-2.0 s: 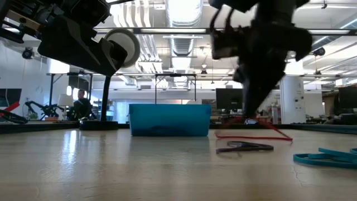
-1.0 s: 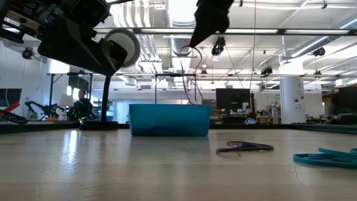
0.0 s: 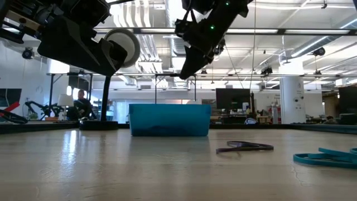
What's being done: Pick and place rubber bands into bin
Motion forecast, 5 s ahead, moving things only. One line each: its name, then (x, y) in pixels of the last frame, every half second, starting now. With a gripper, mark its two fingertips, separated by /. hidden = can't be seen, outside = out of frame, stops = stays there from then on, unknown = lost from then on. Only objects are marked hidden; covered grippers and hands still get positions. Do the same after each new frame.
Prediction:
dark purple rubber band: (245, 147) (245, 147) (245, 147) (245, 147) (245, 147) (245, 147) (243, 147) (236, 143) (221, 136) (204, 112) (187, 84)
robot's left gripper: (114, 73)/(101, 69) (114, 73)/(101, 69) (143, 79)/(130, 77) (196, 118)/(184, 120) (227, 128)/(218, 132) (233, 151)/(224, 157) (228, 157)/(223, 161) (212, 167)/(211, 167) (197, 145)/(197, 145) (193, 85)/(193, 85) (184, 46)/(184, 46)
robot's right gripper: (181, 78)/(183, 78) (203, 67)/(201, 74) (257, 94)/(253, 95) (313, 124)/(310, 120) (338, 128)/(334, 125) (337, 128)/(334, 125) (334, 126)/(332, 124) (330, 122)/(329, 120) (330, 122)/(328, 120) (323, 121)/(322, 120) (322, 121)/(321, 119)

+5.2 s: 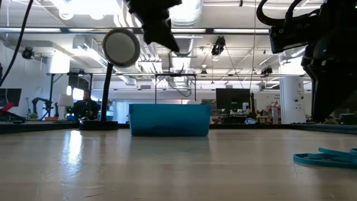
teal rubber band: (328, 160) (328, 160) (328, 160) (328, 160) (328, 160) (328, 160) (328, 160) (326, 161) (324, 145) (222, 113) (185, 112)
teal rubber band: (339, 155) (339, 155) (339, 155) (339, 155) (339, 155) (339, 155) (339, 155) (336, 157) (336, 129) (236, 82) (206, 85)
robot's left gripper: (176, 49)/(176, 49) (163, 79)/(163, 80) (147, 86)/(144, 83) (123, 86)/(115, 81) (118, 52)/(108, 46) (99, 45)/(86, 39) (77, 33)/(64, 26) (78, 36)/(68, 31) (78, 34)/(67, 29) stops
robot's right gripper: (318, 120)/(316, 118) (310, 118)/(309, 116) (315, 113)/(307, 115) (355, 109)/(340, 116) (355, 115)/(333, 124) (342, 138)/(325, 142) (340, 145)/(324, 148) (334, 167)/(320, 164) (315, 135)/(315, 134) (227, 57)/(227, 57) (193, 95)/(193, 95)

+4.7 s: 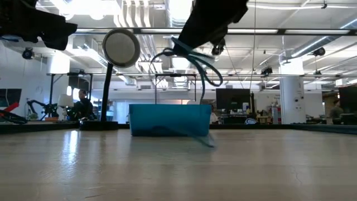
teal rubber band: (181, 100) (188, 120) (194, 139) (195, 143) (194, 137) (184, 106) (174, 66) (176, 83) hidden hidden hidden
teal rubber band: (196, 63) (213, 100) (230, 137) (233, 144) (231, 143) (224, 141) (229, 143) stops
robot's right gripper: (181, 52)/(181, 52) (205, 116)/(205, 116) (218, 132)/(218, 132) (219, 134)/(219, 133) (218, 130)/(218, 130) (191, 58)/(191, 58) (173, 33)/(173, 33) (171, 68)/(171, 68) (173, 82)/(176, 83) (166, 76)/(170, 78) (173, 76)/(174, 81)

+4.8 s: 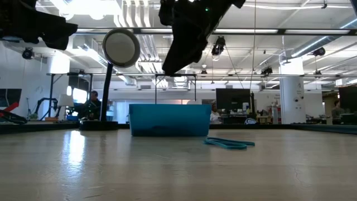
teal rubber band: (229, 143) (229, 143) (229, 143) (229, 143) (229, 143) (229, 143) (194, 106) (163, 86) (164, 91) hidden hidden
robot's right gripper: (164, 69)/(166, 74) (195, 99)/(197, 102) (212, 129)/(213, 130) (220, 142)/(220, 141) (214, 142)/(215, 142) (217, 144)/(217, 144) (190, 114)/(190, 114) (153, 64)/(153, 64) (164, 84)/(164, 84) (163, 85)/(164, 85) (157, 79)/(161, 80)

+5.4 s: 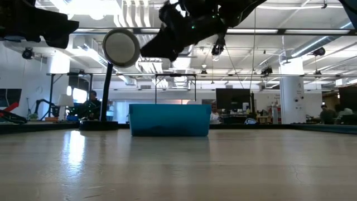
robot's left gripper: (79, 30)/(68, 25) (83, 37)/(74, 34) (83, 40)/(74, 37) (83, 41)/(75, 38) (84, 41)/(76, 38) (84, 44)/(77, 42) stops
robot's right gripper: (142, 56)/(144, 59) (157, 44)/(155, 48) (182, 44)/(180, 46) (223, 22)/(220, 25) (257, 25)/(253, 29) (266, 22)/(262, 26) (273, 28)/(269, 31) (282, 32)/(277, 35) (280, 48)/(277, 50) (279, 52)/(277, 55) (281, 52)/(278, 54)

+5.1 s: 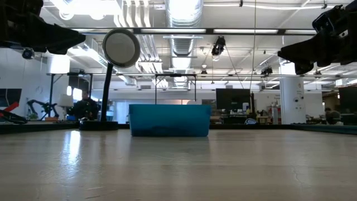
robot's left gripper: (85, 42)/(78, 40) (86, 44)/(80, 42) (84, 49)/(77, 48) (67, 27)/(50, 26) (79, 44)/(65, 44) (86, 60)/(75, 62) (88, 51)/(80, 53) (89, 54)/(82, 56) (92, 54)/(87, 52) stops

